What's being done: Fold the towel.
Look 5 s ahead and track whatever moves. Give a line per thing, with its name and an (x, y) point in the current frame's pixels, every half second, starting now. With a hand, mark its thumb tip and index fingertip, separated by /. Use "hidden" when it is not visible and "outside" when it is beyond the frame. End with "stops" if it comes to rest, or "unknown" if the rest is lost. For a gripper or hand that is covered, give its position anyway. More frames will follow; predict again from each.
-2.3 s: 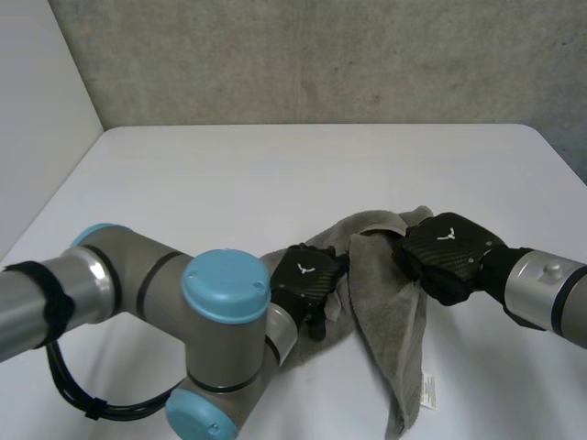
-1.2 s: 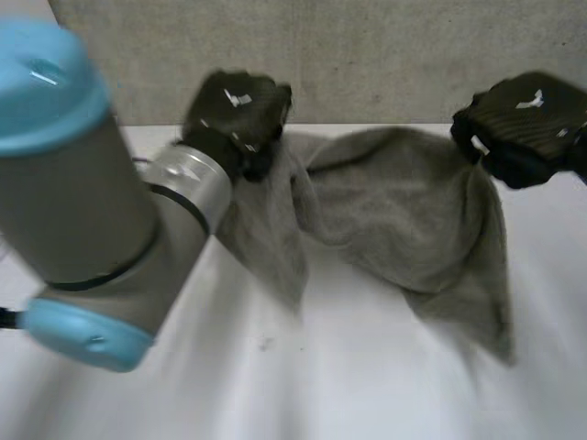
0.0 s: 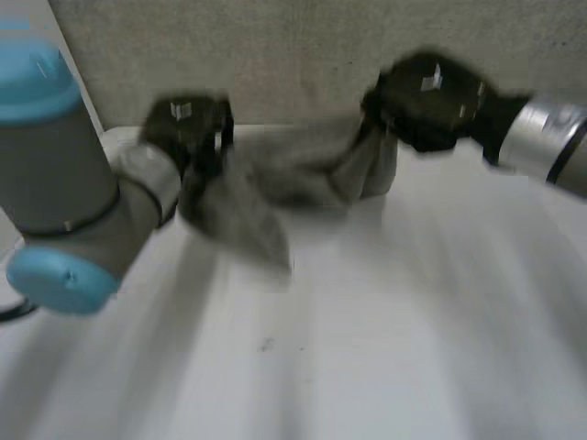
gray towel: (286, 183) (298, 228) (310, 272) (310, 272) (310, 270) (310, 266) (307, 269) (305, 272) (306, 273) (307, 273) (299, 233)
left robot hand: (209, 174)/(226, 151) (220, 228)/(238, 181) (231, 282)/(251, 211) (224, 297)/(239, 237) (222, 297)/(234, 251) (224, 282)/(238, 250) (206, 285)/(222, 250) (189, 288)/(206, 249) (181, 293)/(200, 250) (181, 293)/(201, 249) (169, 236)/(186, 198)
right robot hand: (396, 136)/(371, 122) (410, 217)/(377, 178) (423, 299)/(382, 234) (435, 308)/(399, 234) (425, 305)/(396, 241) (391, 293)/(367, 257) (400, 321)/(356, 273) (410, 350)/(346, 289) (392, 325)/(330, 273) (360, 292)/(322, 265) (423, 191)/(403, 175)

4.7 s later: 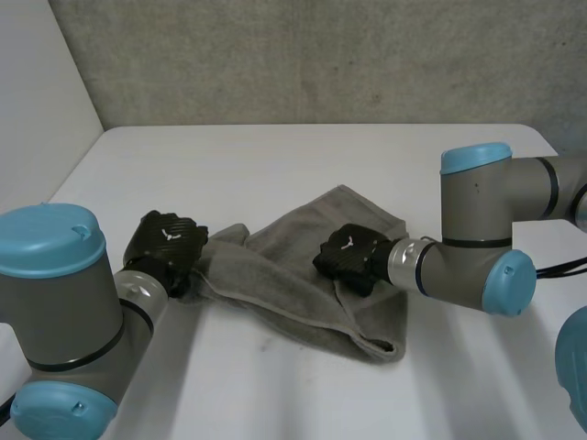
gray towel: (307, 273) (293, 206) (326, 307) (339, 69) (316, 244) (316, 244) (316, 244) (315, 245) (323, 251) (338, 261) (353, 270)
left robot hand: (182, 291)/(202, 247) (160, 199)/(176, 165) (167, 290)/(188, 265) (161, 57)/(174, 26) (186, 270)/(202, 240) (183, 291)/(201, 220) (174, 284)/(186, 230) (164, 276)/(172, 239) (159, 253)/(167, 226) (158, 219)/(168, 199) (158, 185)/(169, 171)
right robot hand: (349, 286)/(322, 270) (472, 128)/(457, 112) (504, 216)/(484, 202) (519, 5)/(501, 0) (443, 254)/(426, 231) (449, 263)/(431, 241) (448, 266)/(431, 245) (446, 269)/(430, 249) (457, 243)/(442, 224) (477, 196)/(461, 179) (496, 149)/(480, 134)

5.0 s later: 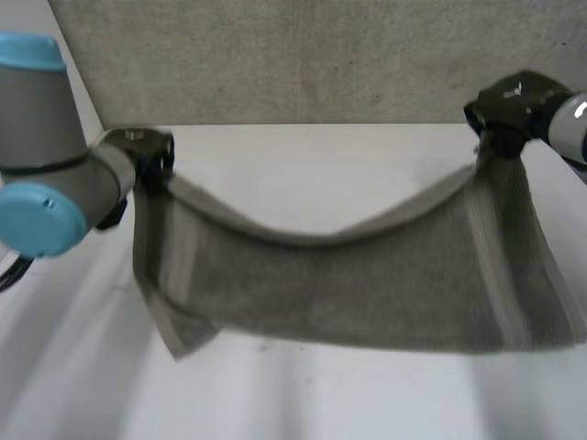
gray towel: (353, 270) (325, 187) (324, 193) (349, 287) (350, 263) (344, 251) (344, 252) (344, 253) (361, 257) (378, 261) (355, 264)
left robot hand: (158, 185)/(169, 171) (154, 160)/(165, 145) (148, 225)/(162, 204) (131, 335)/(155, 304) (177, 247)/(191, 229) (178, 227)/(188, 209) (176, 251)/(191, 199) (174, 274)/(194, 189) (174, 279)/(193, 193) stops
right robot hand: (496, 149)/(480, 134) (478, 151)/(465, 136) (504, 206)/(488, 192) (571, 309)/(547, 294) (502, 213)/(482, 193) (489, 210)/(474, 192) (511, 242)/(484, 202) (534, 273)/(493, 211) (511, 238)/(475, 188) (488, 203)/(456, 165) (439, 231)/(397, 185)

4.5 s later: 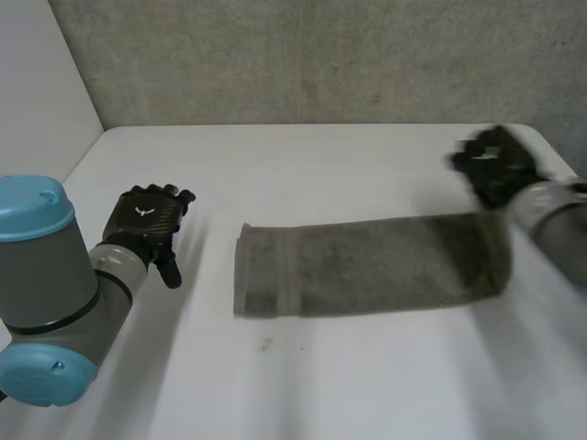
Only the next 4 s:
gray towel: (378, 261) (355, 264) (333, 267) (328, 268) (328, 268) (328, 268) (328, 268) (313, 268) (275, 269)
left robot hand: (174, 284)/(192, 197) (174, 283)/(191, 196) (173, 282)/(190, 195) (174, 280)/(190, 193) (174, 279)/(191, 192) (174, 277)/(191, 188) (174, 272)/(188, 180) (172, 263)/(184, 169) (168, 247)/(178, 151)
right robot hand: (488, 203)/(456, 165) (439, 231)/(397, 185) (390, 260)/(338, 206) (400, 274)/(356, 225) (425, 284)/(392, 245) (438, 292)/(413, 259) (435, 295)/(413, 264) (376, 304)/(351, 274) (232, 321)/(197, 291)

